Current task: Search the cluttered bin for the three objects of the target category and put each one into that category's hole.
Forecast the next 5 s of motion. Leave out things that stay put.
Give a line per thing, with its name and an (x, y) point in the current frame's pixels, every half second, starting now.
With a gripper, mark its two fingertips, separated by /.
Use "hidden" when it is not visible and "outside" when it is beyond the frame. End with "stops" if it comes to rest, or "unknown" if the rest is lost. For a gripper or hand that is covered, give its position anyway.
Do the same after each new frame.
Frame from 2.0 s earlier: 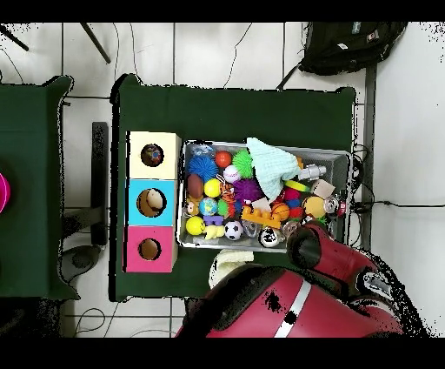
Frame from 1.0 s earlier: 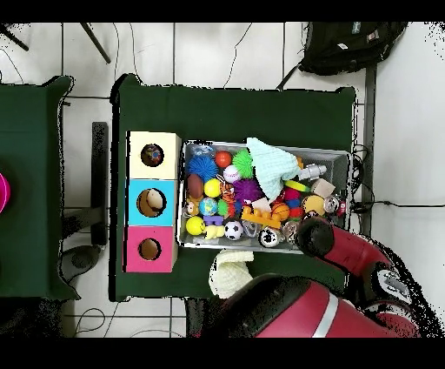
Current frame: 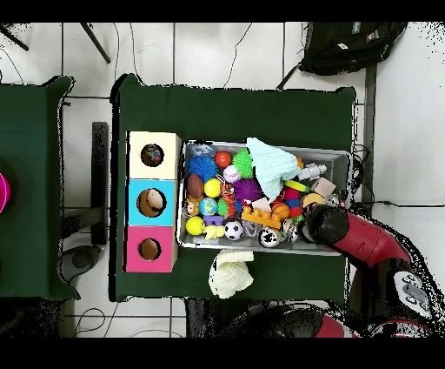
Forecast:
green spiky ball with eyes: (310, 224) (309, 221) (310, 215) hidden hidden (295, 194) (298, 191) stops
gripper: (320, 219)/(320, 219) (324, 215)/(324, 215) (327, 209)/(327, 209) (335, 191)/(335, 191) (334, 175)/(336, 176) (328, 165)/(338, 176) (327, 163)/(337, 174) (320, 155)/(329, 166) (308, 144)/(317, 155) (304, 144)/(313, 155) (297, 151)/(305, 162)

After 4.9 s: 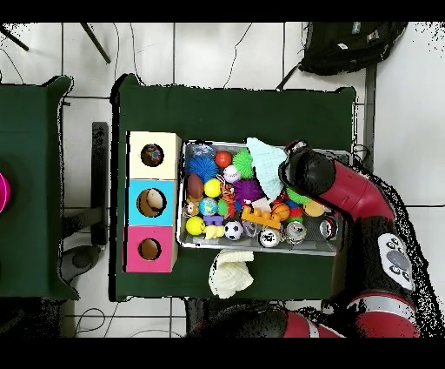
light blue cloth: (270, 166) (268, 166) (268, 167) (269, 168) (269, 169) (269, 170) (266, 171) (258, 181) (246, 189) (229, 188) (215, 191)
gripper: (299, 148)/(307, 159) (285, 154)/(293, 165) (282, 158)/(290, 168) (278, 162)/(286, 173) (276, 166)/(284, 176) (280, 171)/(280, 171) (280, 171)/(280, 171) (275, 184)/(275, 184) (265, 190)/(265, 190) (251, 187)/(252, 187) (234, 188)/(234, 188)

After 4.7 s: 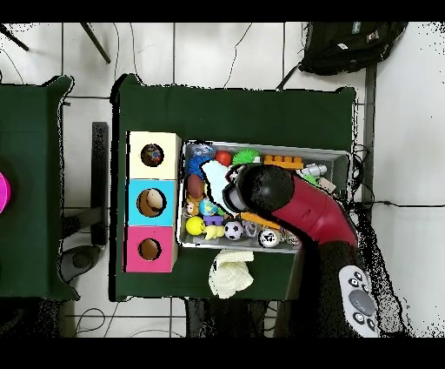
light blue cloth: (222, 187) (210, 193) (213, 198) (221, 203) (223, 209) (219, 213) (219, 214) (220, 214) (227, 216) stops
long orange building block: (261, 218) hidden hidden (261, 218) (258, 215) (257, 214) (257, 214) (257, 214) (259, 211) stops
silver drink can: (270, 237) (270, 237) hidden hidden (272, 236) (271, 236) (270, 237) (270, 237) (273, 236) (278, 233) (280, 229)
silver drink can: (296, 231) hidden hidden (296, 231) (296, 231) (296, 231) (296, 231) (296, 231) (296, 231) (305, 233) (307, 232)
gripper: (242, 185)/(242, 186) (230, 193)/(230, 193) (233, 199)/(233, 199) (238, 201)/(246, 213) (232, 218)/(239, 229) (223, 225)/(230, 235) (219, 226)/(227, 237) (227, 226)/(235, 237) (244, 232)/(251, 243) (261, 232)/(268, 242) (265, 232)/(273, 243)

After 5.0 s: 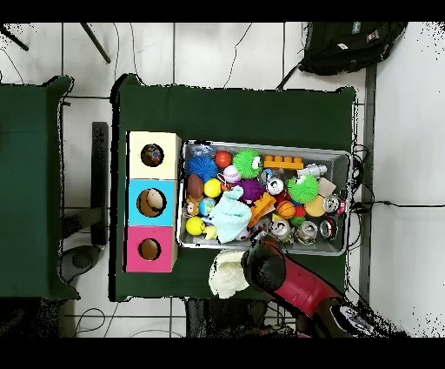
silver drink can: (280, 229) (284, 230) (299, 228) (307, 223) (315, 219) stops
silver drink can: (307, 232) (309, 232) (318, 230) stops
gripper: (265, 232)/(273, 243) (270, 232)/(279, 242) (286, 229)/(295, 239) (298, 226)/(307, 236) (306, 226)/(315, 236) (311, 217)/(321, 227) (311, 215)/(320, 225) (303, 219)/(312, 229) (297, 218)/(305, 229) (293, 221)/(302, 231) (287, 224)/(296, 235)

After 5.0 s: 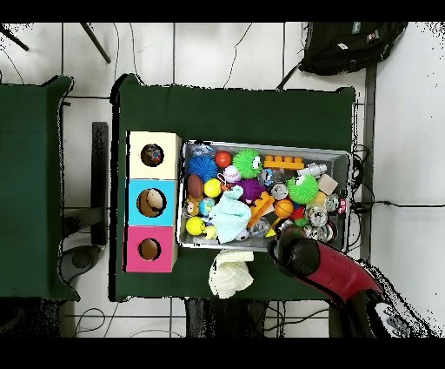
gripper: (287, 224)/(296, 234) (282, 225)/(291, 235) (284, 228)/(293, 237) (293, 234)/(303, 244) (297, 239)/(307, 249) (303, 238)/(312, 248) (303, 235)/(312, 245) (302, 229)/(311, 239) (301, 225)/(310, 234) (298, 219)/(306, 229) (296, 214)/(301, 219)

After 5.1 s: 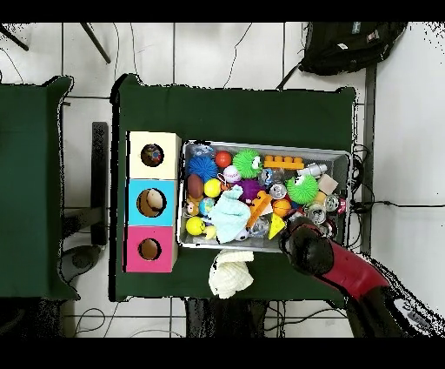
gripper: (297, 215)/(298, 216) (295, 213)/(295, 213) (289, 211)/(297, 221) (280, 225)/(288, 234) (269, 230)/(278, 239) (271, 232)/(281, 241) (286, 233)/(296, 243) (299, 228)/(309, 238) (301, 226)/(311, 235) (306, 225)/(316, 235) (306, 226)/(316, 236)

